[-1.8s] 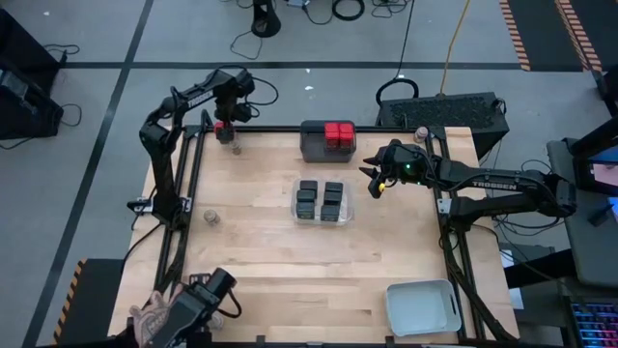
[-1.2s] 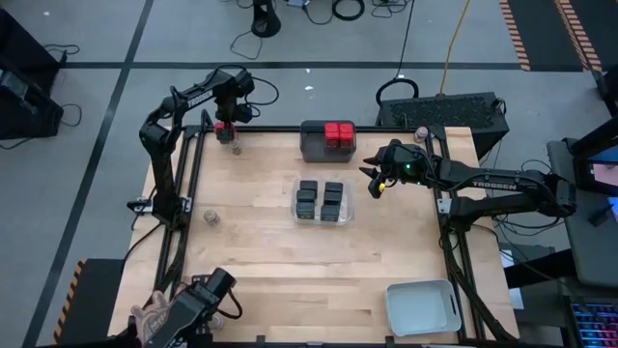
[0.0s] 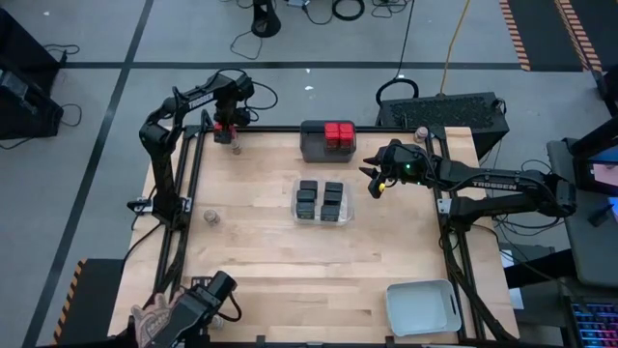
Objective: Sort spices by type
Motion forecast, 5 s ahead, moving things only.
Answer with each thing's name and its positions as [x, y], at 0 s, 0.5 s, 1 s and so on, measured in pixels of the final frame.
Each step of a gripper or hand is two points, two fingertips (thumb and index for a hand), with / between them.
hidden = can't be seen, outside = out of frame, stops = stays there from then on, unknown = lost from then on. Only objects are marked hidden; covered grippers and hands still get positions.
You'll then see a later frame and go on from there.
red-lidded spice container: [221, 131] [221, 131] [236, 126] [251, 121] [280, 121] [302, 127] [311, 133] [316, 136] stops
tattooed human hand: [193, 309]/[182, 288] [193, 309]/[182, 291] [203, 315]/[195, 293] [212, 320]/[207, 295] [254, 320]/[222, 302] [289, 324]/[248, 305] [308, 325]/[272, 301] [313, 319]/[280, 296] [316, 317]/[284, 294] stops
robot's left gripper: [222, 125]/[221, 137] [221, 125]/[220, 136] [224, 115]/[224, 127] [240, 107]/[237, 120] [286, 104]/[279, 115] [301, 112]/[290, 119] [315, 123]/[303, 127] [314, 127]/[302, 131] [318, 129]/[306, 133] stops

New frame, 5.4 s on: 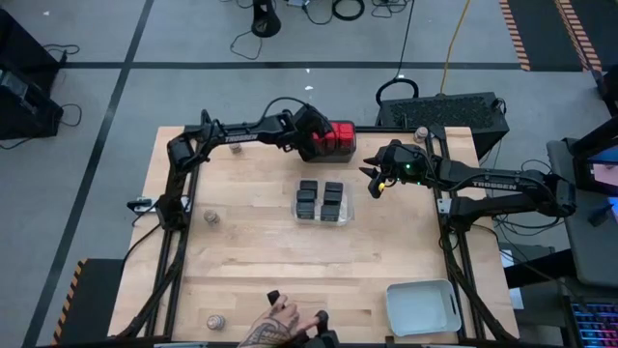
tattooed human hand: [318, 320]/[283, 298] [316, 314]/[278, 295] [298, 316]/[254, 302] [201, 333]/[187, 342] outside outside outside outside outside outside outside
robot's left gripper: [322, 132]/[309, 138] [323, 128]/[311, 135] [318, 118]/[308, 130] [262, 107]/[264, 125] [230, 124]/[238, 136] [230, 132]/[237, 144] [231, 136]/[238, 148] [232, 140]/[239, 152] [231, 140]/[237, 152] [231, 143]/[235, 151] [241, 142]/[244, 151]

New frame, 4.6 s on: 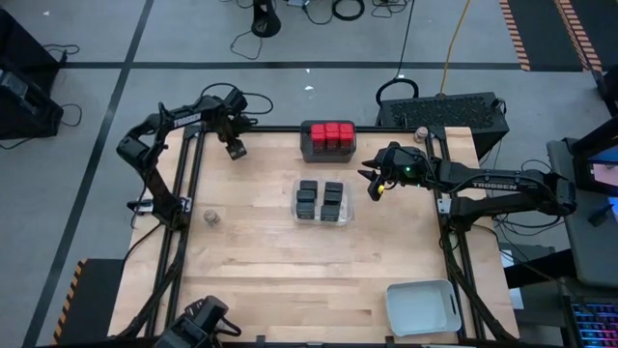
glass spice jar with silver lid: hidden hidden [282, 176] [316, 219] [357, 258] [377, 269] [397, 281] [401, 293] [395, 288] [381, 271] hidden
robot's left gripper: [233, 144]/[237, 151] [245, 142]/[248, 151] [282, 168]/[282, 179] [318, 207]/[317, 221] [357, 255]/[354, 269] [389, 283]/[385, 297] [402, 279]/[398, 293] [400, 285]/[396, 298] [396, 280]/[391, 293] [374, 255]/[368, 269] [349, 237]/[344, 251]
robot's right gripper: [358, 170]/[362, 164] [358, 170]/[362, 164] [361, 174]/[364, 168] [365, 178]/[368, 172] [375, 175]/[378, 168] [386, 174]/[390, 168] [388, 173]/[391, 167] [388, 172]/[391, 166] [388, 172]/[391, 165] [400, 200]/[400, 193] [387, 225]/[382, 210]

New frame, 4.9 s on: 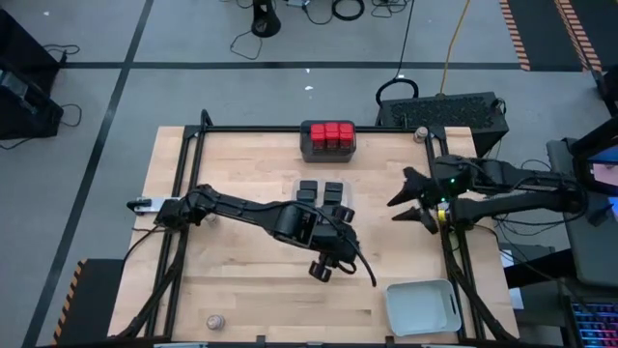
robot's left gripper: [353, 239]/[348, 253] [347, 237]/[342, 251] [353, 234]/[349, 248] [359, 231]/[355, 245] [360, 229]/[356, 243] [360, 230]/[356, 244] [351, 223]/[348, 238] [349, 226]/[343, 244] [326, 210]/[323, 231] [310, 210]/[312, 230] [328, 223]/[328, 244]
robot's right gripper: [391, 219]/[388, 207] [373, 249]/[364, 232] [361, 252]/[352, 235] [360, 252]/[351, 234] [359, 250]/[351, 234] [359, 248]/[354, 237] [357, 244]/[352, 233] [361, 248]/[356, 237] [360, 247]/[355, 236] [359, 248]/[353, 237] [354, 241]/[348, 229]

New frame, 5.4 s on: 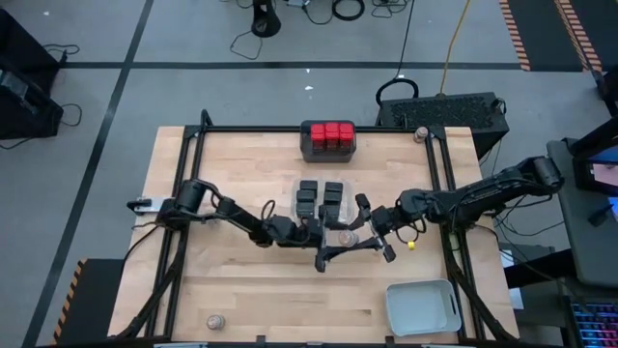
glass spice jar with silver lid: [349, 239] [348, 240] [347, 238] [345, 234] [344, 229] [344, 227] [344, 226] [344, 226] [341, 231] [334, 246] [331, 258]
robot's left gripper: [353, 230]/[353, 250] [349, 232]/[349, 252] [336, 225]/[338, 246] [343, 222]/[346, 243] [344, 216]/[348, 237] [344, 212]/[348, 233] [345, 216]/[348, 232] [345, 216]/[348, 231] [345, 216]/[348, 231] [339, 234]/[338, 248] [336, 253]/[331, 265]
robot's right gripper: [348, 246]/[342, 235] [347, 248]/[342, 237] [346, 245]/[341, 234] [344, 241]/[339, 229] [342, 237]/[339, 225] [341, 234]/[338, 222] [341, 234]/[338, 222] [341, 234]/[338, 221] [344, 241]/[338, 219] [357, 232]/[351, 208] [363, 259]/[351, 237]

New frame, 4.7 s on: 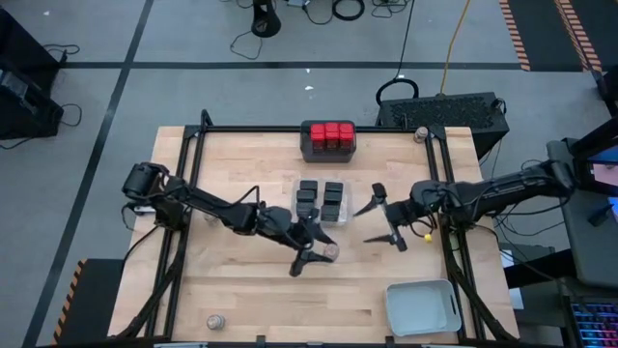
glass spice jar with silver lid: [331, 252] [331, 262] [344, 262] [344, 260] [345, 260] [344, 261] [352, 265] [363, 270] [374, 275] [399, 287] [408, 299]
robot's left gripper: [337, 246]/[333, 260] [338, 258]/[333, 268] [351, 260]/[344, 270] [352, 256]/[346, 266] [352, 256]/[346, 266] [353, 255]/[346, 266] [355, 246]/[345, 260] [345, 233]/[337, 250] [334, 236]/[327, 255] [334, 237]/[327, 256] [338, 230]/[334, 250]
robot's right gripper: [363, 240]/[354, 217] [359, 265]/[345, 244] [352, 271]/[338, 251] [352, 271]/[339, 251] [349, 266]/[341, 254] [347, 265]/[341, 256] [347, 264]/[342, 256] [355, 266]/[350, 257] [374, 278]/[370, 268] [399, 292]/[396, 281] [408, 303]/[406, 293]

